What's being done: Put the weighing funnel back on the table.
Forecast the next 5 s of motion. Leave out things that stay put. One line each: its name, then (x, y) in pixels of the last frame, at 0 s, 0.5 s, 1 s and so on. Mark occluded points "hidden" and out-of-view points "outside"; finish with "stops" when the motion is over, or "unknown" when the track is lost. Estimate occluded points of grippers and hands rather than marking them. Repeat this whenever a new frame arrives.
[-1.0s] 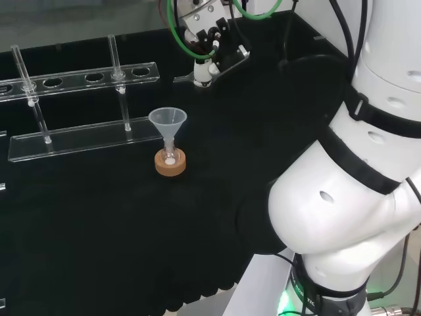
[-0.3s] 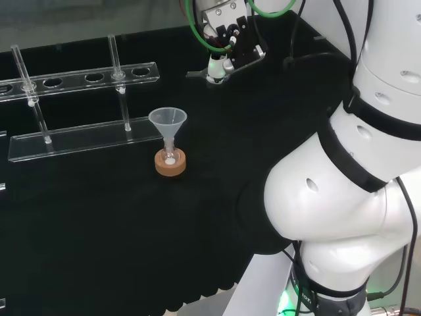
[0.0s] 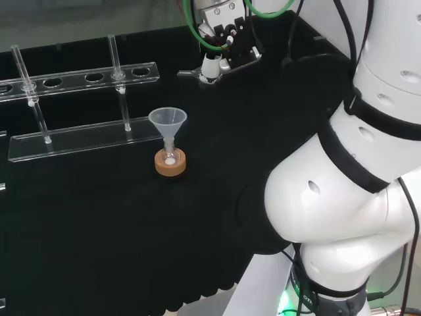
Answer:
glass weighing funnel: (201, 75) (234, 68) (255, 70) (220, 88) (211, 98) (207, 105) (204, 111) (204, 115) (204, 117) stops
robot's hand: (214, 76) (242, 71) (266, 73) (225, 92) (220, 100) (216, 106) (213, 112) (215, 115) (215, 117) stops

